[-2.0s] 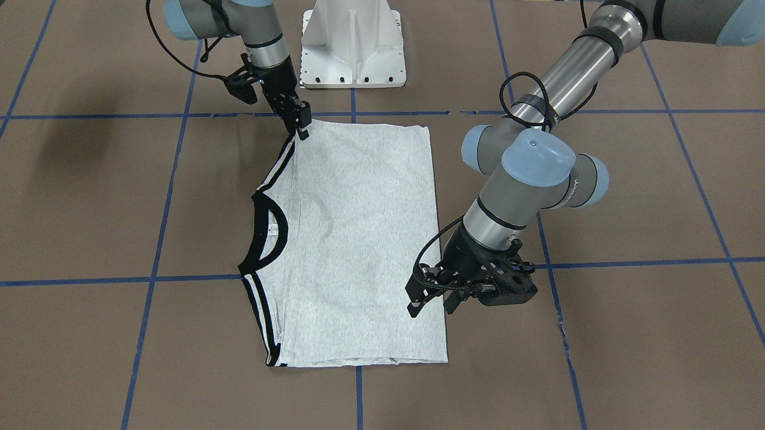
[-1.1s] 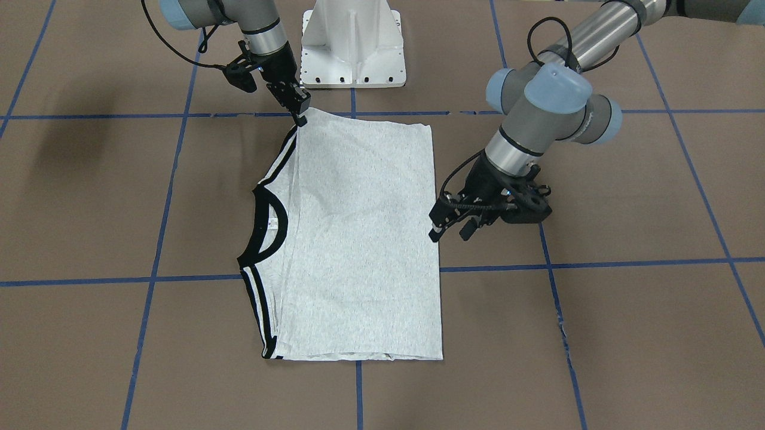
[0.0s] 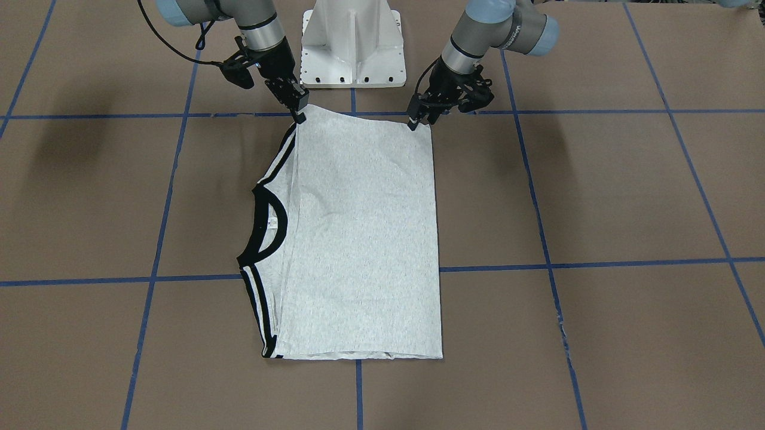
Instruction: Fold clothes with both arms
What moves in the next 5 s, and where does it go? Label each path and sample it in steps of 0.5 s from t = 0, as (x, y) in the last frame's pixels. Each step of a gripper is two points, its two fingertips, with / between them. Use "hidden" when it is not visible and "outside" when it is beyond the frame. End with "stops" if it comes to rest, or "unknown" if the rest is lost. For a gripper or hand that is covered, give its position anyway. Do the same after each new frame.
robot's left gripper: (428, 125)/(409, 130) (422, 126)/(415, 128) (429, 122)/(411, 128) (431, 124)/(412, 130) (428, 125)/(411, 131) (421, 129)/(412, 132) (412, 124)/(412, 124) (394, 68)/(394, 68) (399, 86)/(399, 86) (423, 165)/(422, 165) (434, 231)/(433, 231)
robot's right gripper: (302, 123)/(301, 123) (303, 123)/(301, 122) (302, 123)/(301, 123) (300, 124)/(299, 123) (300, 124)/(299, 123) (299, 124)/(299, 123) (297, 123)/(296, 122) (285, 98)/(284, 97) (272, 118)/(271, 117) (284, 184)/(283, 183) (298, 251)/(296, 250)

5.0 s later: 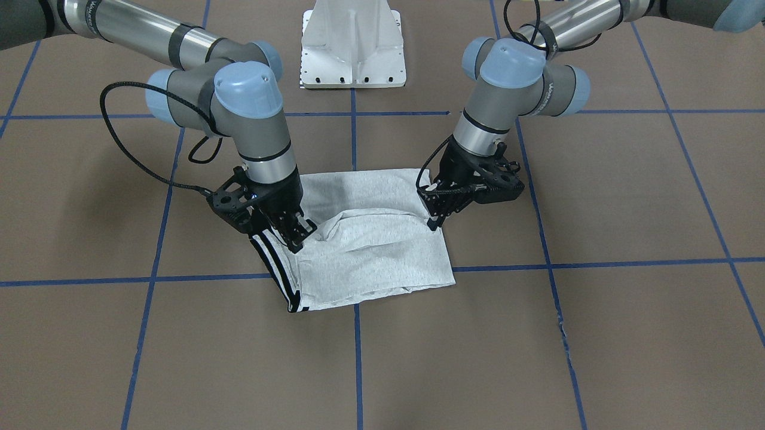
grey T-shirt with black trim: (360, 238) (361, 243) (361, 249) (362, 255) stops
robot's left gripper: (433, 229)/(432, 229) (448, 262)/(447, 262) (490, 293)/(475, 295) (529, 300)/(488, 303) (569, 298)/(525, 293) (591, 298)/(546, 293) (591, 298)/(545, 293) (590, 299)/(545, 294) (590, 299)/(545, 294) (596, 300)/(550, 295) (656, 312)/(603, 300)
robot's right gripper: (298, 250)/(296, 249) (296, 281)/(294, 279) (272, 322)/(245, 307) (216, 344)/(174, 328) (287, 278)/(259, 270) (360, 247)/(359, 247) (398, 243)/(398, 243) (373, 286)/(373, 286) (314, 350)/(314, 350) (256, 380)/(256, 380) (91, 379)/(91, 379)

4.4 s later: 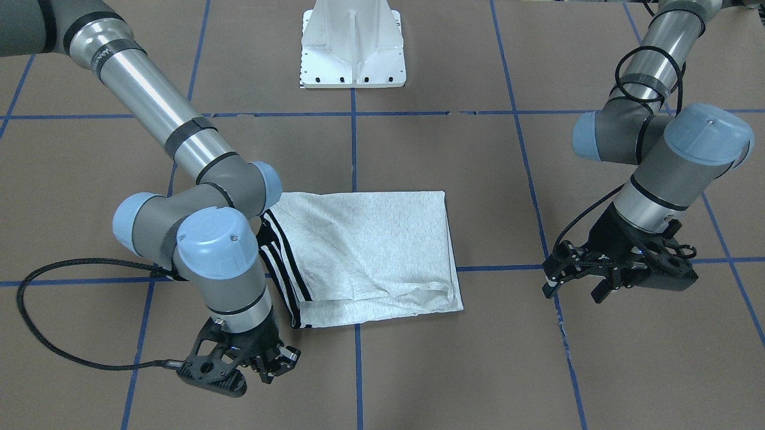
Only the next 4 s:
robot's left gripper: (593, 299)/(548, 294) (638, 310)/(587, 300) outside/(715, 289) outside outside outside outside outside outside
robot's right gripper: (271, 378)/(271, 378) (125, 381)/(125, 381) outside outside outside outside outside outside outside

